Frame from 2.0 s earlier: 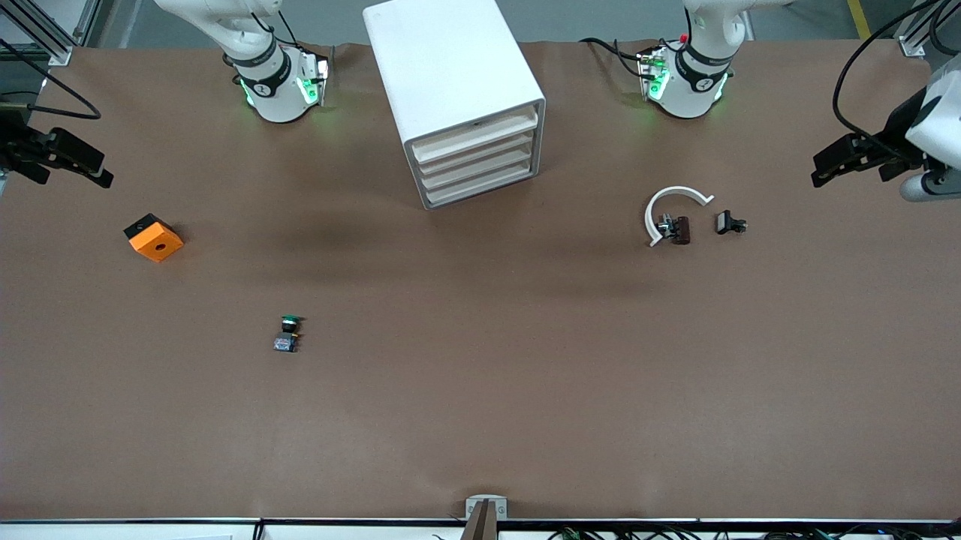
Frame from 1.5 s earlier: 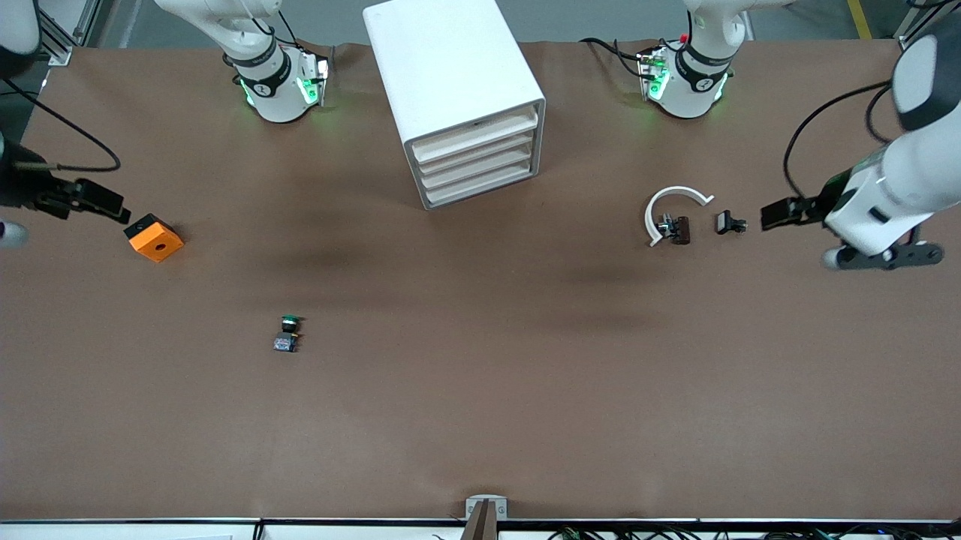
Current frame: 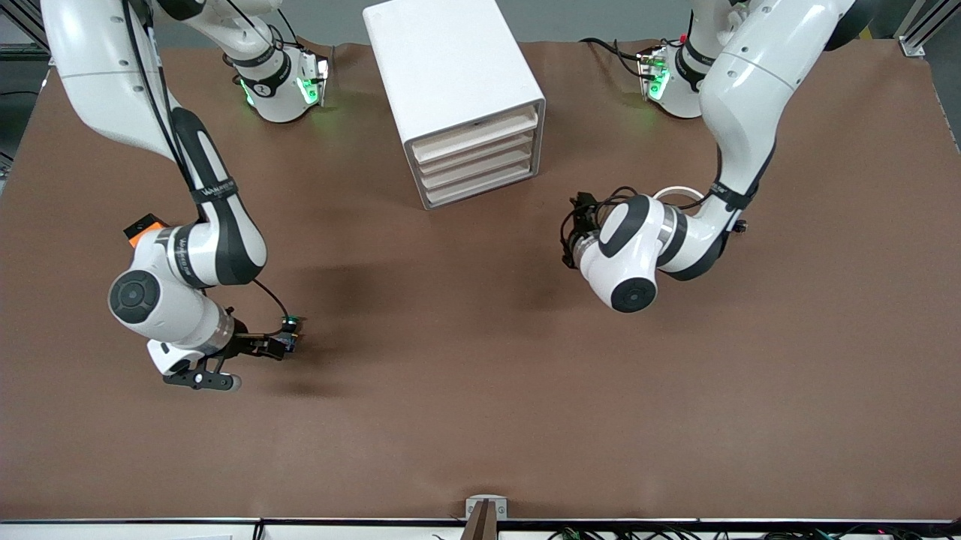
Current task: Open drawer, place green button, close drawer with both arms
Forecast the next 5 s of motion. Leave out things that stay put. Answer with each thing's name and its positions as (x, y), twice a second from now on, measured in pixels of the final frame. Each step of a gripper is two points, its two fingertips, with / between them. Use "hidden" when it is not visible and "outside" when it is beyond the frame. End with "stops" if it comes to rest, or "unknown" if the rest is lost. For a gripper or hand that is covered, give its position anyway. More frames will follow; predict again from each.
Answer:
green push button: (287, 333) (287, 333) (287, 333) (287, 333) (287, 333) (287, 333) (287, 333) (291, 326) (333, 287) (413, 242) (448, 227)
white drawer: (467, 133) (467, 133) (467, 133) (467, 133) (471, 145) (476, 158) (481, 171) (487, 185) (491, 195) stops
robot's left gripper: (565, 241)/(574, 203) (524, 200)/(526, 169) (494, 165)/(495, 147) (493, 164)/(494, 150) (490, 157)/(490, 153) (498, 176)/(498, 173) (509, 198)/(509, 194) (512, 223)/(513, 210) (524, 257)/(526, 224) (565, 291)/(572, 251) (647, 316)/(665, 271)
robot's right gripper: (236, 351)/(276, 356) (249, 353)/(288, 359) (260, 350)/(300, 357) (251, 347)/(289, 356) (255, 343)/(293, 351) (262, 342)/(299, 351) (275, 344)/(294, 349) (279, 338)/(295, 343) (322, 296)/(339, 305) (402, 248)/(417, 259) (452, 213)/(465, 225)

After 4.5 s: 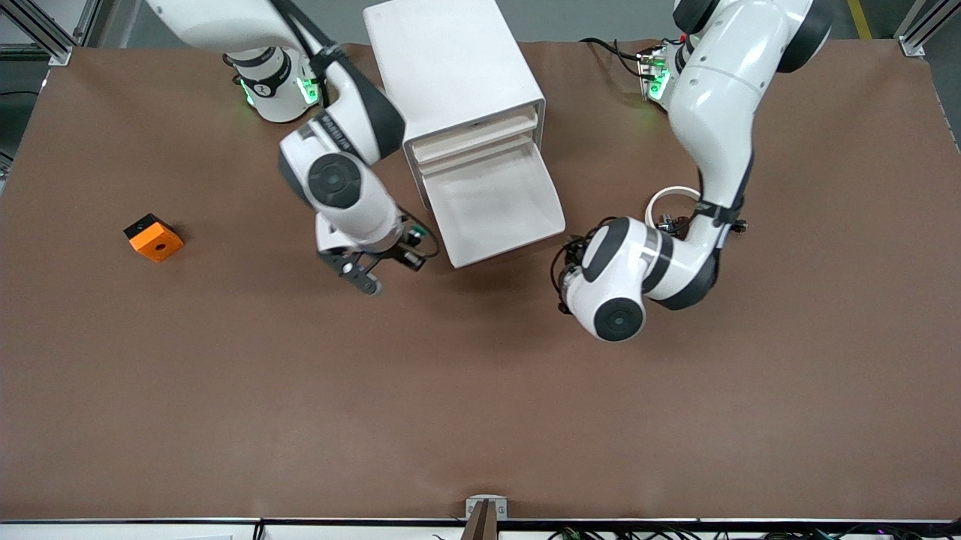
green push button: (410, 243) (445, 228) (481, 213) (501, 208) (503, 210) (503, 210) (503, 210) (503, 210) hidden hidden hidden
white drawer: (493, 201) (493, 201) (493, 201) (493, 201) (493, 201) (493, 201) (493, 201) (493, 201) (481, 175) (471, 145) (467, 133)
robot's left gripper: (561, 288)/(566, 248) (642, 316)/(660, 271) (675, 303)/(711, 267) (726, 294)/(775, 273) (701, 294)/(751, 282) (627, 285)/(672, 282) (546, 279)/(584, 268) (516, 266)/(552, 253) (482, 234)/(517, 220) (460, 206)/(493, 191) (452, 195)/(485, 180)
robot's right gripper: (396, 252)/(411, 263) (449, 214)/(463, 226) (471, 211)/(484, 222) (486, 211)/(498, 223) (487, 215)/(504, 234) (454, 223)/(491, 244) (363, 263)/(411, 273) (206, 286)/(264, 285) (67, 263)/(133, 259) (27, 263)/(94, 257) (31, 268)/(98, 262)

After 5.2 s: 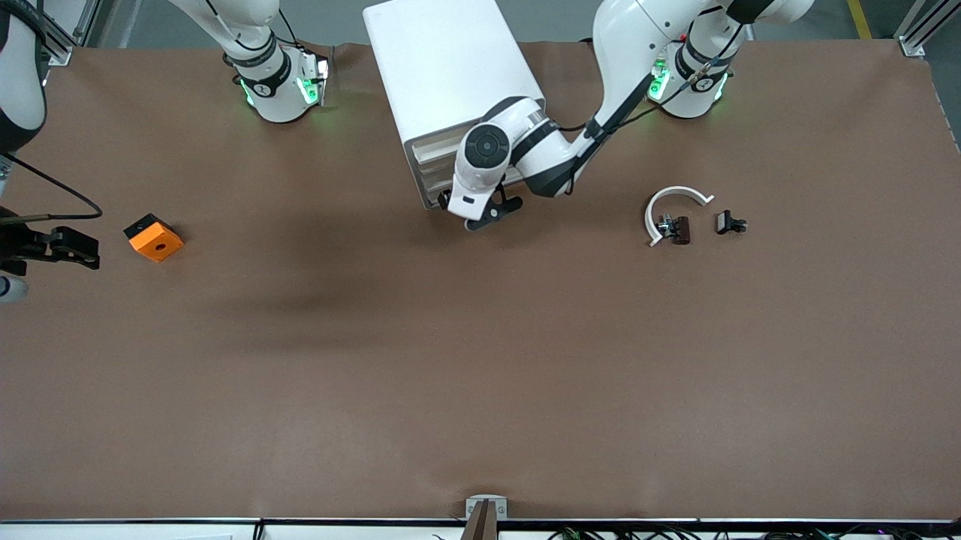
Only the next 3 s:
robot's left gripper: (451, 202)/(484, 186) (506, 264)/(539, 239) (628, 285)/(667, 256) (748, 278)/(797, 253) (817, 234)/(876, 220) (838, 208)/(897, 196) (830, 191)/(890, 180)
robot's right gripper: (27, 269)/(94, 263) outside/(69, 239) outside/(61, 204) outside/(62, 202) outside/(61, 198) (1, 197)/(64, 197) (18, 183)/(78, 182)

